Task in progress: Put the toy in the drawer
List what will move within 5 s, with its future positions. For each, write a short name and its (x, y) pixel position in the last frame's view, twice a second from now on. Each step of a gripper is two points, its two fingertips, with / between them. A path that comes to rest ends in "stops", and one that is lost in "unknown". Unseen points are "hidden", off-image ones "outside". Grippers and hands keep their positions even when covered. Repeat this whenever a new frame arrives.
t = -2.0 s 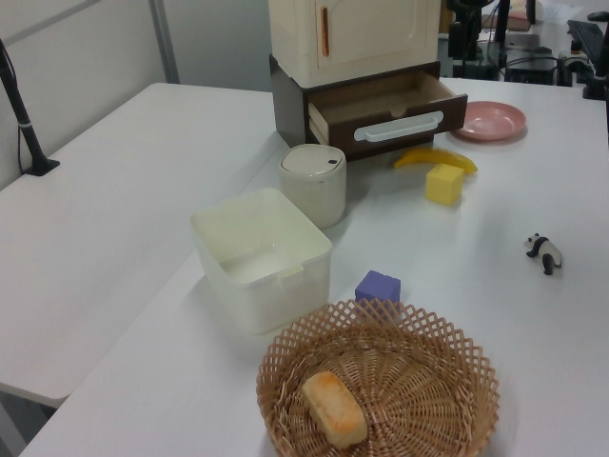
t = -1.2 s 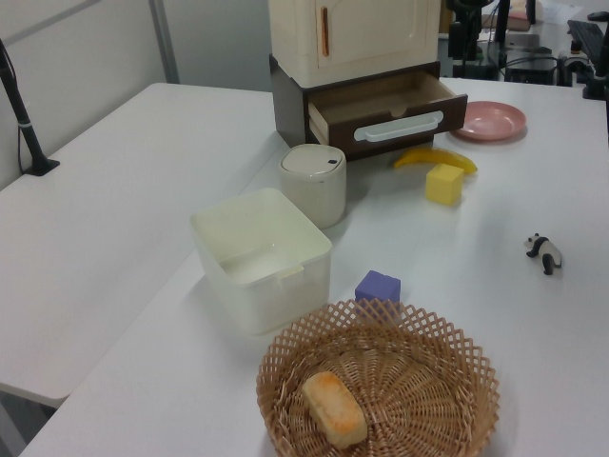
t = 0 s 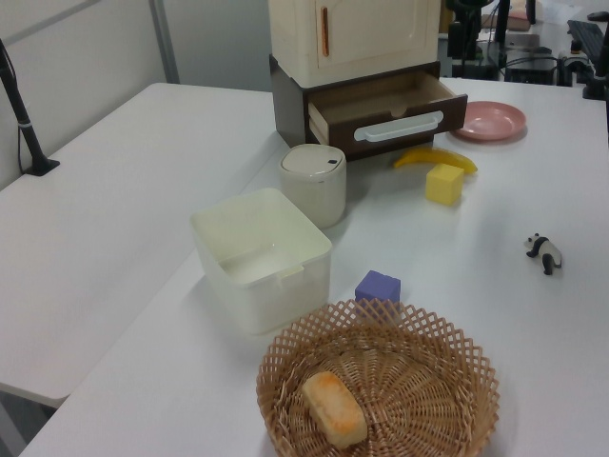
gripper: (469, 61)/(458, 77) (470, 60)/(458, 76) (469, 61)/(458, 77) (468, 64)/(457, 81) (466, 70)/(455, 86) (465, 70)/(455, 87) (446, 94)/(439, 112) (455, 95)/(450, 113) (438, 131)/(439, 149) (406, 200)/(403, 223) (394, 257)/(387, 284)

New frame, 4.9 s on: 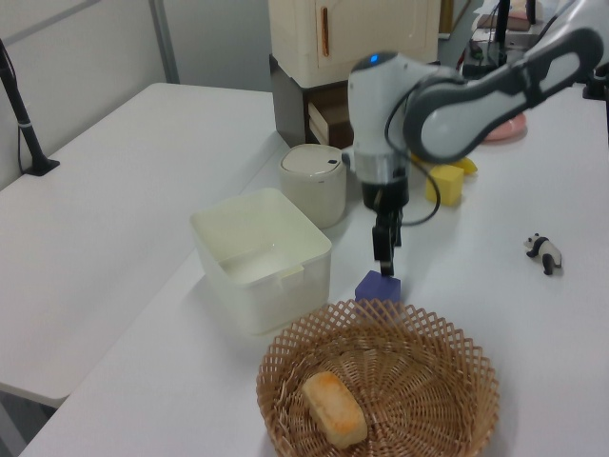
gripper: (396, 247)/(389, 273) (383, 263)/(372, 291) (380, 257)/(368, 283) (379, 258)/(367, 285) (381, 266)/(370, 294) (383, 270)/(372, 299) (385, 280)/(379, 300) (395, 269)/(390, 283) (390, 197)/(383, 209) (392, 186)/(381, 209) (423, 182)/(420, 204)

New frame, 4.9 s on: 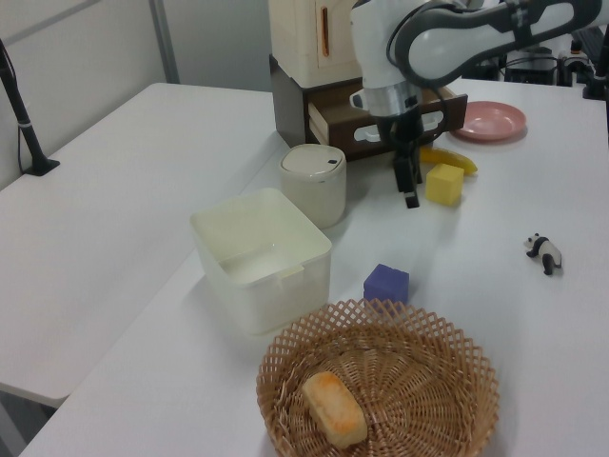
panda toy: (544, 253) (544, 253) (544, 253) (544, 253) (544, 253) (544, 253) (545, 256) (538, 245) (518, 174) (474, 214) (471, 216)
gripper: (418, 185)/(414, 207) (481, 182)/(482, 203) (515, 173)/(501, 193) (528, 222)/(511, 247) (540, 226)/(524, 252) (549, 235)/(536, 258) (543, 243)/(537, 253) (538, 235)/(532, 245) (518, 152)/(511, 160) (462, 101)/(460, 102) (453, 117)/(448, 120)

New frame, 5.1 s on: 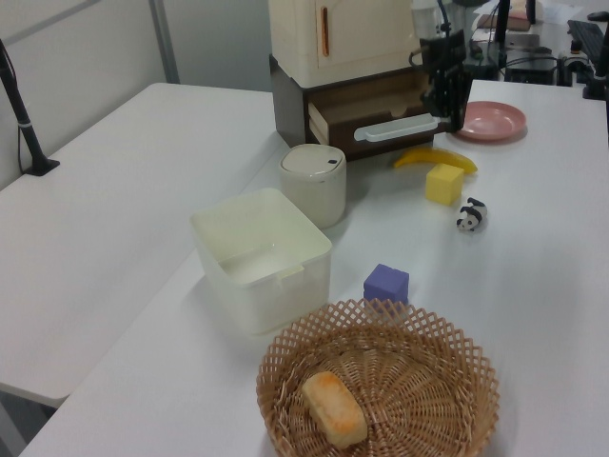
gripper: (456, 130)/(452, 132) (471, 139)/(465, 146) (471, 131)/(474, 145) (463, 143)/(480, 160) (465, 175)/(486, 192) (471, 201)/(494, 216) (471, 212)/(489, 224) (472, 211)/(486, 221) (472, 187)/(485, 195) (471, 190)/(491, 202) (467, 202)/(485, 215)

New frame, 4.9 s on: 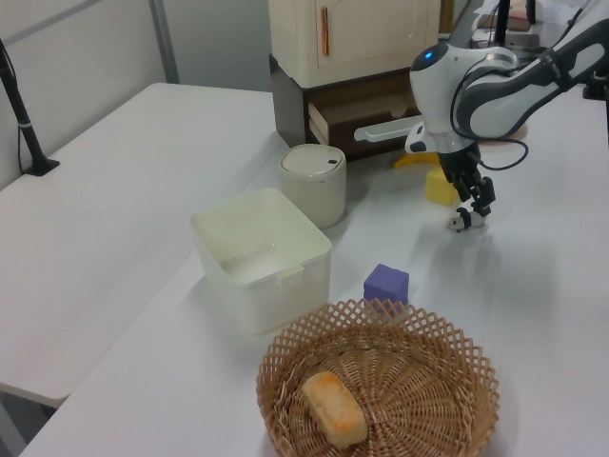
panda toy: (467, 218) (462, 214) (458, 208) (445, 145) (427, 78) (403, 77) (396, 93) (386, 106) stops
gripper: (467, 201)/(485, 214) (472, 208)/(478, 214) (469, 203)/(472, 206) (458, 135)/(461, 137) (442, 68)/(443, 71) (412, 75)/(411, 78) (409, 97)/(408, 100) (411, 74)/(400, 89) (458, 43)/(444, 59) (463, 54)/(449, 72) (462, 54)/(449, 72)

